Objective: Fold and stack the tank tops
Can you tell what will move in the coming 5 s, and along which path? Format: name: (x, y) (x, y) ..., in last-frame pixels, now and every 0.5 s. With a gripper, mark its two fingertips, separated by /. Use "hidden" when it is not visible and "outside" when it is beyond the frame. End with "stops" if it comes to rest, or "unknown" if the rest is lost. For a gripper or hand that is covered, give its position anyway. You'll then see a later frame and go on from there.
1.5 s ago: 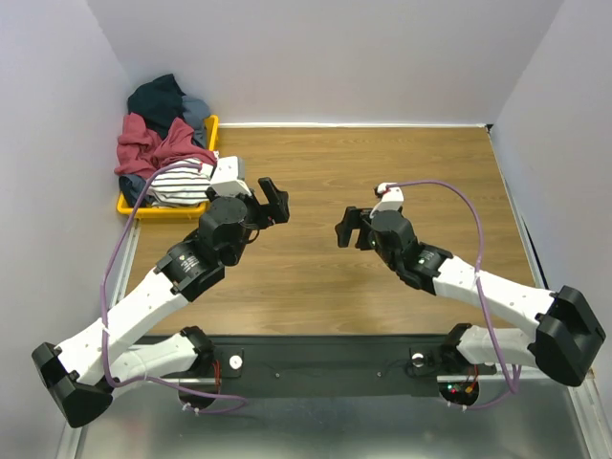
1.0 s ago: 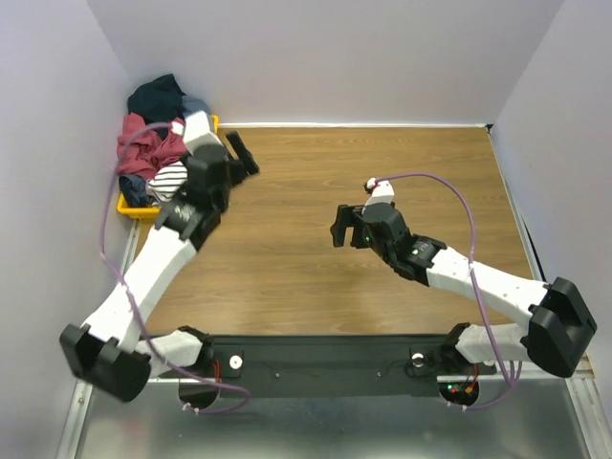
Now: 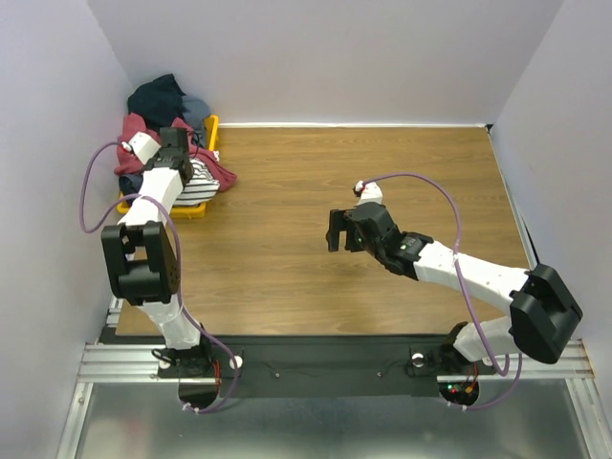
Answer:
black-and-white striped tank top: (185, 182) (169, 162) (152, 143) (156, 97) (226, 136) (340, 232) (349, 238) stops
maroon tank top: (168, 154) (166, 145) (163, 136) (169, 149) (171, 155) stops
robot's left gripper: (167, 191)/(178, 177) (160, 168)/(160, 168) (124, 96)/(124, 96) (108, 38)/(108, 38) (290, 106)/(290, 106) (278, 215)/(299, 206) (353, 246)/(364, 246) (386, 269)/(403, 274) (386, 270)/(390, 271) (376, 266)/(376, 266) (363, 259)/(363, 259)
robot's right gripper: (327, 235)/(357, 231) (326, 235)/(357, 231) (315, 230)/(345, 225) (309, 227)/(339, 222) (364, 189)/(397, 195) (377, 226)/(409, 234) (422, 228)/(449, 245) (426, 216)/(448, 234) (427, 216)/(450, 236) (423, 218)/(444, 236) (424, 213)/(438, 228)

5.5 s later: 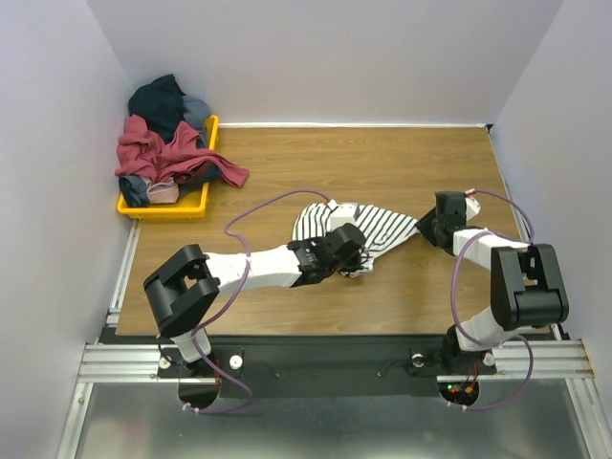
black-and-white striped tank top: (350, 236) (352, 210) (354, 179) (348, 175) (331, 203) (314, 230) stops
robot's left gripper: (360, 257)/(360, 257) (343, 224)/(343, 224) (288, 107)/(288, 107) (265, 99)/(265, 99) (266, 75)/(266, 75) (267, 125)/(274, 121) (228, 131)/(246, 115) (244, 263)/(253, 256) (244, 287)/(253, 280) (244, 289)/(255, 280) (240, 283)/(253, 275)
robot's right gripper: (419, 224)/(426, 231) (428, 191)/(428, 191) (448, 80)/(448, 80) (497, 60)/(497, 60) (440, 72)/(440, 72) (386, 140)/(404, 149) (396, 162)/(414, 171) (388, 268)/(399, 273) (378, 273)/(389, 278) (372, 274)/(383, 279) (366, 280)/(376, 284)

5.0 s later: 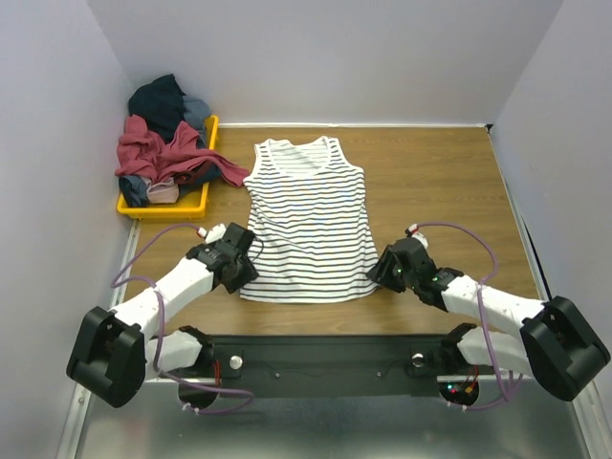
black-and-white striped tank top: (311, 227) (311, 227) (311, 227) (311, 226) (311, 220) (317, 183) (318, 167) (340, 160) (348, 92) (347, 193) (348, 208)
robot's left gripper: (241, 285)/(253, 278) (237, 285)/(250, 278) (238, 291)/(249, 286) (248, 288)/(248, 288) (243, 263)/(243, 263) (246, 156)/(246, 156) (227, 85)/(227, 85) (278, 61)/(278, 61) (264, 71)/(264, 71) (286, 247)/(286, 247) (297, 272)/(297, 272)
robot's right gripper: (366, 280)/(376, 284) (376, 292)/(379, 293) (371, 285)/(381, 291) (367, 282)/(382, 289) (378, 282)/(378, 282) (390, 175)/(390, 175) (424, 76)/(424, 76) (416, 86)/(416, 86) (439, 80)/(439, 80) (422, 252)/(422, 252) (426, 255)/(434, 261)

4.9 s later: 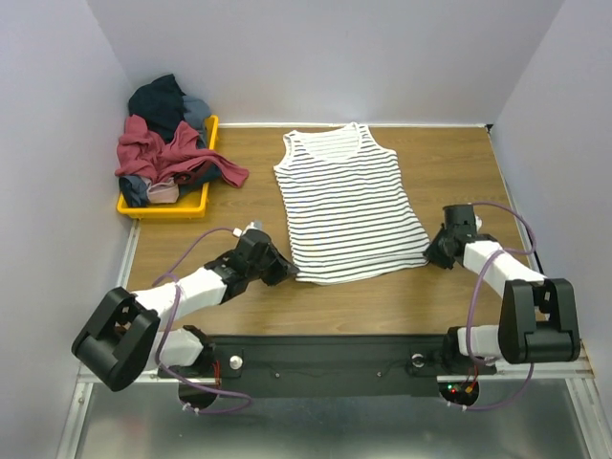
robot's left gripper: (297, 269)/(297, 269) (290, 279)/(301, 270) (277, 236)/(279, 235) (277, 232)/(278, 231) (276, 191)/(281, 187) (266, 179)/(276, 173) (261, 186)/(271, 181) (261, 186)/(269, 182) (260, 185)/(268, 181) (260, 186)/(268, 181) (265, 186)/(273, 181)
robot's right gripper: (425, 256)/(431, 259) (427, 236)/(442, 248) (424, 244)/(435, 253) (430, 253)/(441, 261) (376, 230)/(388, 234) (301, 281)/(314, 278) (288, 287)/(301, 284) (277, 284)/(290, 280) (281, 289)/(289, 286) (309, 295)/(309, 294) (311, 298)/(311, 298)

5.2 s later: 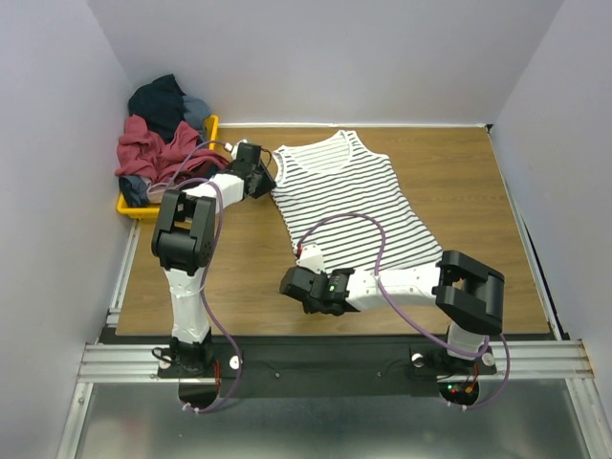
black-and-white striped tank top: (351, 219) (347, 221) (339, 223) (333, 225) (342, 224) (346, 225) (348, 224) stops
robot's left gripper: (267, 190)/(274, 185) (269, 188)/(270, 188) (257, 193)/(257, 193) (261, 173)/(261, 173) (294, 163)/(294, 163) (311, 170)/(311, 170) (314, 170)/(314, 170) (316, 176)/(316, 176) (317, 175)/(317, 175) (319, 174)/(319, 174) (318, 172)/(332, 167)
robot's right gripper: (310, 299)/(311, 299) (309, 301)/(310, 301) (287, 305)/(287, 305) (290, 292)/(290, 292) (320, 287)/(321, 287) (340, 292)/(340, 292) (346, 292)/(346, 292) (349, 293)/(349, 293) (355, 291)/(355, 291) (359, 287)/(361, 287) (360, 285)/(381, 287)

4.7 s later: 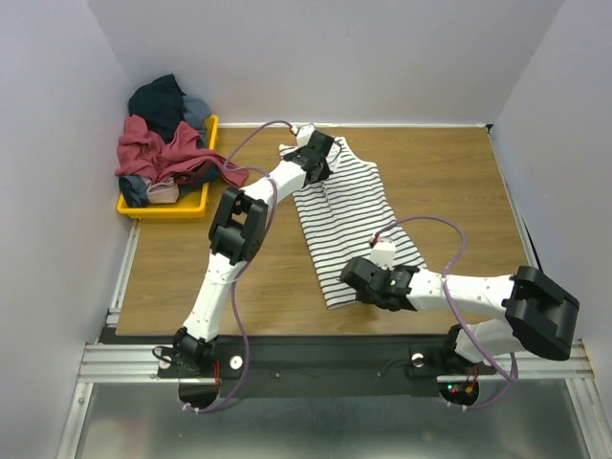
black-and-white striped tank top: (352, 224) (351, 223) (349, 222) (342, 223) (327, 236) stops
robot's left gripper: (321, 175)/(322, 174) (313, 157)/(325, 151) (272, 171)/(280, 166) (277, 173)/(286, 167) (253, 176)/(261, 171) (272, 147)/(281, 142) (320, 197)/(325, 196) (377, 266)/(378, 267) (385, 290)/(389, 291) (377, 302)/(390, 307) (382, 311)/(393, 315)
robot's right gripper: (360, 290)/(370, 291) (348, 271)/(366, 272) (326, 289)/(341, 286) (308, 292)/(322, 288) (276, 307)/(289, 302) (298, 287)/(317, 284) (383, 213)/(397, 221) (378, 202)/(387, 207) (374, 194)/(382, 199) stops

